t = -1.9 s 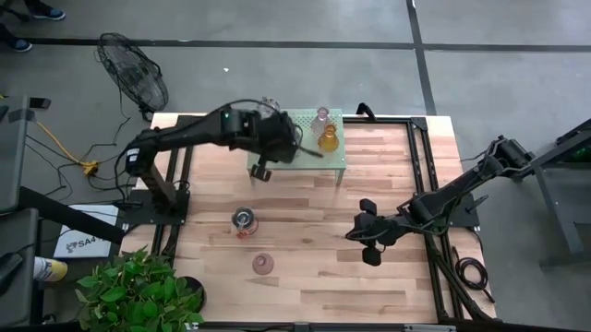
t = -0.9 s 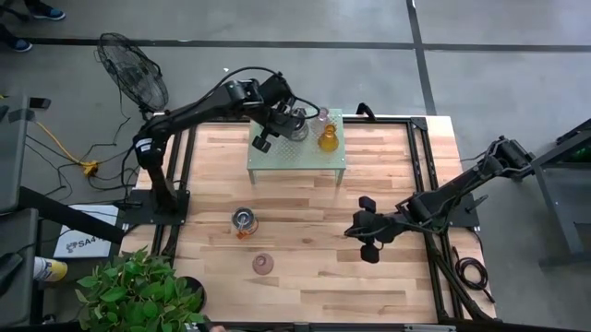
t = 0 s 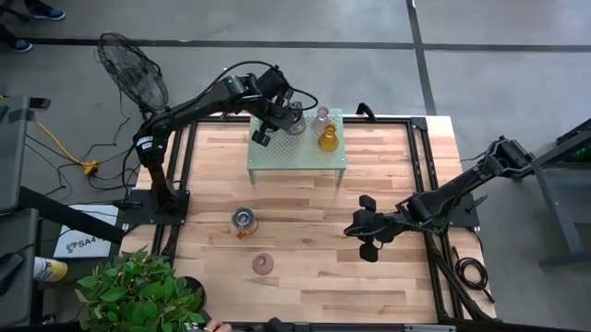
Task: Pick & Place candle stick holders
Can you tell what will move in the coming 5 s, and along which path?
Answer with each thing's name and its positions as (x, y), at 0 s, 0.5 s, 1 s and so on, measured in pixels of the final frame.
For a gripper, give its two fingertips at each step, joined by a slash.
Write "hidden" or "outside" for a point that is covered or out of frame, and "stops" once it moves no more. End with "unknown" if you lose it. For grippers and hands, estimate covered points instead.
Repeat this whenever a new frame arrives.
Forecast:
robot's left gripper: (287, 124)/(287, 124) (289, 121)/(288, 122) (288, 118)/(288, 119) (288, 117)/(288, 118) (288, 116)/(288, 117) (287, 117)/(286, 118) (287, 118)/(287, 119) (287, 113)/(285, 118) (286, 111)/(284, 117) (288, 125)/(287, 131) (270, 171)/(270, 178)

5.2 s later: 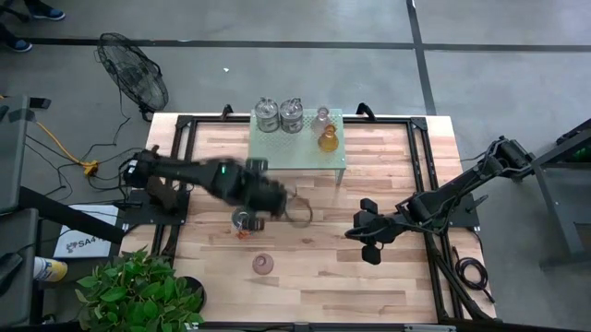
pink glass candle holder: (263, 264) (263, 264) (263, 264) (263, 264) (263, 264) (263, 264) (264, 263) (266, 262) (270, 260) (293, 248) (312, 234)
robot's left gripper: (267, 190)/(267, 196) (255, 239)/(255, 245) (245, 257)/(247, 269) (248, 252)/(253, 268) (255, 253)/(259, 269) (260, 252)/(264, 268) (266, 253)/(270, 268) (268, 255)/(270, 263) (274, 254)/(276, 262) (304, 242)/(304, 251) (325, 233)/(324, 242)
robot's right gripper: (347, 238)/(347, 237) (350, 246)/(350, 245) (349, 243)/(349, 242) (349, 243)/(349, 242) (348, 243)/(348, 242) (348, 242)/(348, 241) (348, 242)/(348, 241) (348, 242)/(348, 240) (348, 247)/(348, 246) (347, 257)/(347, 256) (340, 244)/(340, 243)

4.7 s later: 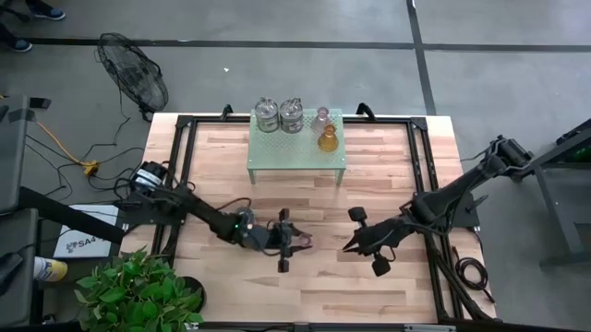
pink glass candle holder: (303, 242) (319, 230) (317, 230) (315, 229) (315, 228) (315, 228) hidden hidden hidden hidden hidden
robot's left gripper: (311, 238)/(311, 247) (328, 227)/(328, 236) (327, 227)/(327, 235) (326, 227)/(325, 235) (325, 225)/(324, 233) (325, 225)/(324, 233) (324, 231)/(323, 239) (324, 231)/(323, 240) (324, 231)/(323, 240) (322, 228)/(320, 243) (315, 226)/(314, 240)
robot's right gripper: (344, 253)/(343, 251) (340, 240)/(339, 238) (335, 239)/(330, 226) (325, 238)/(320, 225) (329, 238)/(323, 226) (326, 242)/(319, 232) (326, 241)/(320, 232) (323, 236)/(321, 233) (323, 236)/(322, 236) (328, 238)/(327, 237) (334, 225)/(334, 224)

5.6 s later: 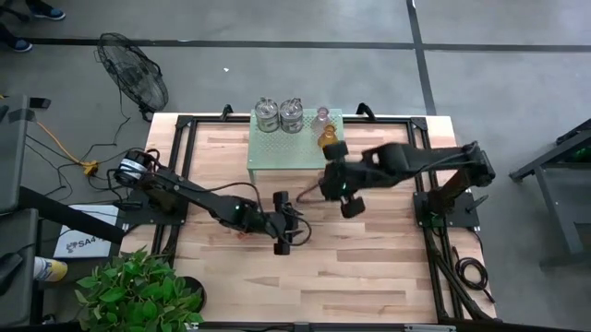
robot's left gripper: (303, 215)/(304, 230) (297, 210)/(298, 225) (282, 202)/(285, 216) stops
robot's right gripper: (327, 183)/(327, 183) (314, 142)/(314, 142) (307, 134)/(307, 134) (310, 135)/(310, 134) (313, 135)/(313, 134) (315, 137)/(315, 137) (315, 141)/(315, 137) (310, 140)/(309, 133) (311, 141)/(310, 130) (325, 127)/(326, 115) (349, 127)/(349, 127)

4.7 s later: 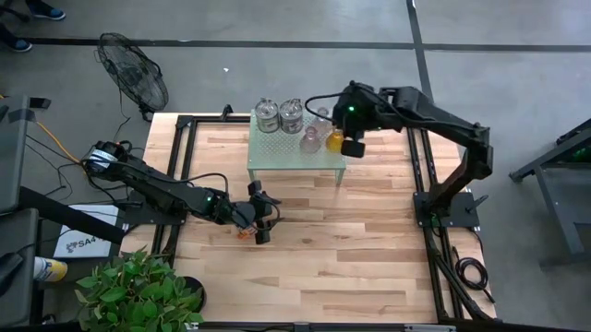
robot's right gripper: (339, 127)/(340, 121) (353, 136)/(353, 136) (356, 144)/(356, 144) (355, 141)/(355, 141) (351, 140)/(351, 140) (348, 139)/(348, 139) (342, 140)/(342, 140) (344, 137)/(344, 137) (357, 150)/(357, 150) (351, 187)/(351, 187) (357, 204)/(357, 204)

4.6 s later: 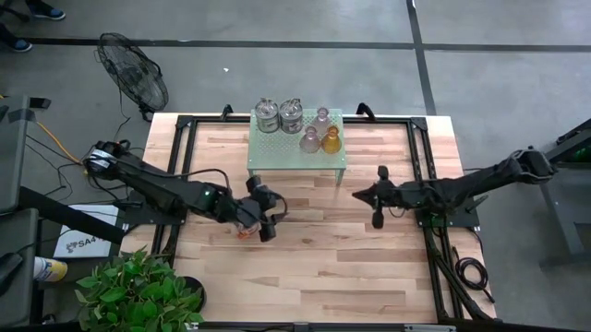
robot's left gripper: (284, 198)/(289, 213) (270, 209)/(276, 224) (261, 213)/(268, 227) (255, 212)/(262, 224) (249, 216)/(257, 229) (238, 224)/(244, 236) (236, 225)/(237, 240) (238, 217)/(236, 232) (234, 218)/(232, 233) (236, 220)/(234, 229) (237, 222)/(235, 227)
robot's right gripper: (351, 194)/(351, 194) (359, 208)/(359, 208) (363, 200)/(363, 200) (364, 195)/(364, 195) stops

